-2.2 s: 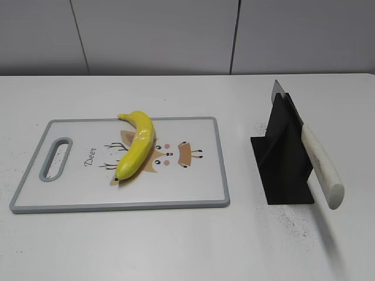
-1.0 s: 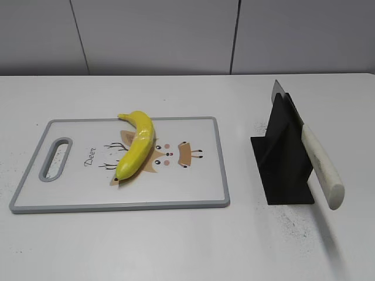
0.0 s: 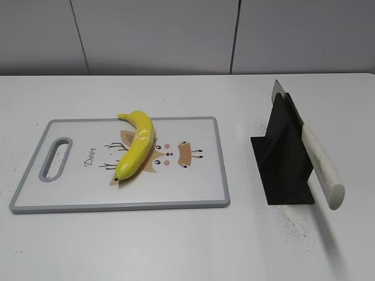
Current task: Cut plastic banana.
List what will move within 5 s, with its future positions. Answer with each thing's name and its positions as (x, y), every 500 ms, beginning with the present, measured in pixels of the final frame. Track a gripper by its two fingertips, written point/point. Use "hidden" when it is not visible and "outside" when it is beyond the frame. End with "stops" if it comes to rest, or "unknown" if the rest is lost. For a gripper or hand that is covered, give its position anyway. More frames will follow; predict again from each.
knife with white handle: (305, 141) (305, 141) (305, 141) (308, 137) (313, 131) (337, 108) (351, 57) (315, 33) (269, 16) (190, 42) (156, 68)
robot's left gripper: outside outside outside outside outside outside outside outside outside (10, 29)/(21, 62) (90, 68)/(86, 98)
robot's right gripper: outside (339, 139)/outside (307, 159)/(340, 158) (309, 172)/(320, 172) (315, 158)/(326, 159) (348, 123)/(360, 124) (365, 73)/outside (364, 23)/outside (293, 22)/(300, 17) (231, 36)/(233, 30) (198, 61)/(197, 54)

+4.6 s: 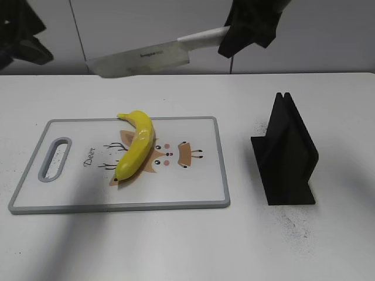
knife with white handle: (176, 53) (151, 72) (150, 67) (155, 86) (160, 106) (163, 122) (163, 101) (161, 69) (167, 59) (177, 57) (192, 51)
robot's left gripper: (38, 32)/(44, 65) (92, 70)/(89, 99) (88, 80)/(87, 92) (91, 90)/(91, 90) (100, 103)/(100, 103) (113, 141)/(113, 142) (107, 119)/(107, 120) (92, 78)/(92, 78) (101, 56)/(104, 85) (100, 29)/(112, 59) outside
robot's right gripper: (222, 45)/(223, 38) (198, 62)/(196, 55) (196, 57)/(195, 50) (196, 57)/(195, 50) (211, 95)/(212, 89) (211, 140)/(213, 134) (212, 114)/(214, 107) (214, 67)/(217, 59) (216, 65)/(218, 58) (222, 63)/(224, 58) (225, 62)/(229, 57)

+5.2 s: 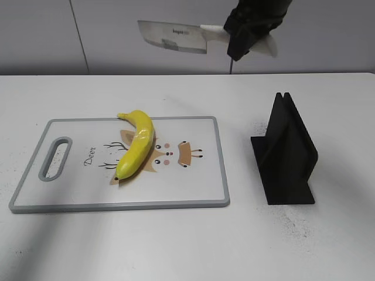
knife with white handle: (205, 39) (237, 23) (276, 47) (324, 81) (340, 104) (325, 120) (311, 135) (305, 142) stops
robot's right gripper: (231, 50)/(237, 46) (253, 33)/(262, 31) (289, 67)/(299, 66) (343, 108)/(355, 108) (357, 144)/(370, 145) (327, 151)/(339, 152) (315, 157)/(332, 158) (299, 126)/(343, 126) (367, 120)/outside outside outside

